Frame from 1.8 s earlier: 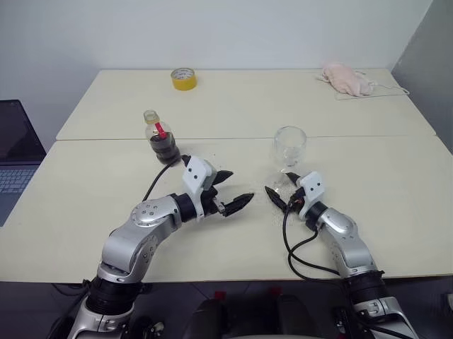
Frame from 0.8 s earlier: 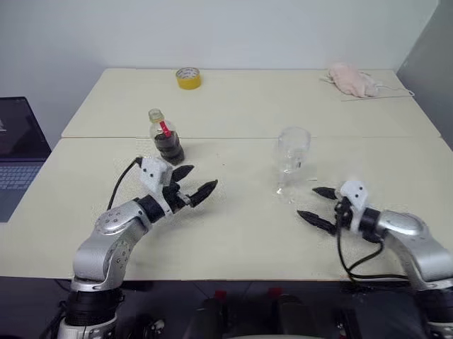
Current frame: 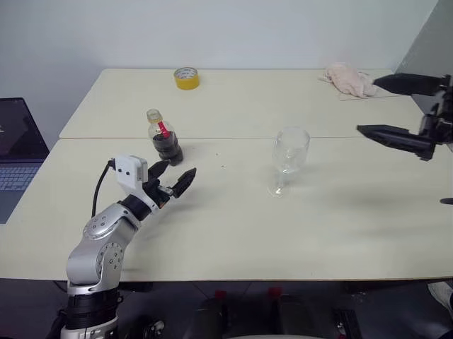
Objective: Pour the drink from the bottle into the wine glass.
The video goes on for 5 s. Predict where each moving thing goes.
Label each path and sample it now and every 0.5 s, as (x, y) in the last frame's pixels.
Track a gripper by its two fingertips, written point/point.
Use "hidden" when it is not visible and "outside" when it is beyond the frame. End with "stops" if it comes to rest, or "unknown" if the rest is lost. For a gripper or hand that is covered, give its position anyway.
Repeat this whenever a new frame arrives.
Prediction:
plastic cola bottle: (164, 138) (164, 138) (164, 138) (164, 138) (164, 138) (164, 138) (165, 136) (166, 132) (206, 97) (241, 102) (273, 105)
left gripper: (170, 160)/(196, 168) (156, 148)/(184, 156) (143, 135)/(173, 143) (146, 132)/(174, 141) (152, 131)/(178, 138) (157, 131)/(180, 137) (159, 129)/(180, 135) (160, 126)/(180, 131) (202, 93)/(222, 103) (240, 92)/(256, 110) (274, 89)/(287, 115)
right gripper: (357, 128)/(372, 83) (329, 143)/(342, 99) (302, 158)/(311, 116) (299, 159)/(308, 117) (297, 160)/(306, 117) (297, 161)/(306, 118) (302, 156)/(312, 114) (309, 150)/(322, 108) (342, 150)/(362, 113) (342, 158)/(366, 122) (342, 164)/(370, 129)

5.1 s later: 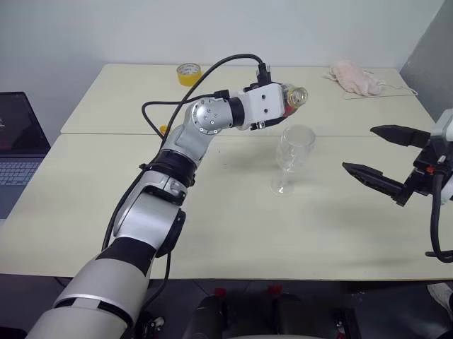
plastic cola bottle: (276, 103) (277, 107) (277, 106) (278, 104) (278, 100) (283, 96) (283, 93) (283, 91) (283, 88) stops
left gripper: (277, 86)/(290, 114) (287, 93)/(289, 121) (289, 93)/(286, 121) (291, 91)/(284, 119) (290, 88)/(281, 115) (295, 83)/(284, 109) (295, 80)/(284, 106) (294, 79)/(283, 104) stops

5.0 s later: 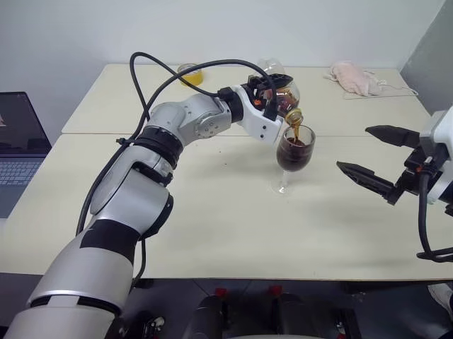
plastic cola bottle: (280, 88) (280, 88) (282, 82) (245, 82) (208, 101) (181, 130) (163, 138) (164, 162) stops
left gripper: (293, 78)/(282, 102) (292, 78)/(282, 102) (294, 66)/(286, 94) (247, 72)/(256, 89) (200, 95)/(222, 102) (171, 127)/(192, 129) (155, 135)/(177, 137) (147, 138)/(179, 140) (143, 127)/(176, 129) (144, 119)/(178, 121) (155, 111)/(188, 116)
right gripper: (336, 162)/(365, 129) (335, 163)/(364, 130) (336, 162)/(365, 129) (335, 157)/(364, 127) (333, 156)/(360, 128) (317, 163)/(338, 133) (311, 159)/(329, 126) (311, 158)/(329, 126) (309, 159)/(327, 126) (309, 158)/(326, 125) (308, 155)/(325, 122)

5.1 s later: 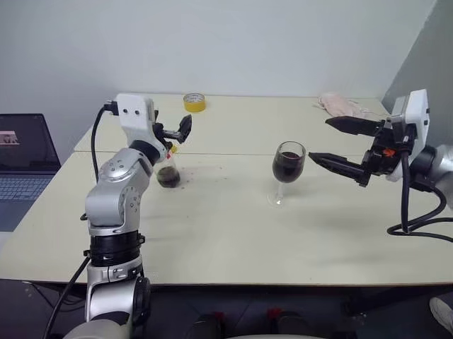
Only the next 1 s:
left gripper: (157, 109)/(190, 115) (175, 117)/(206, 125) (180, 121)/(211, 129)

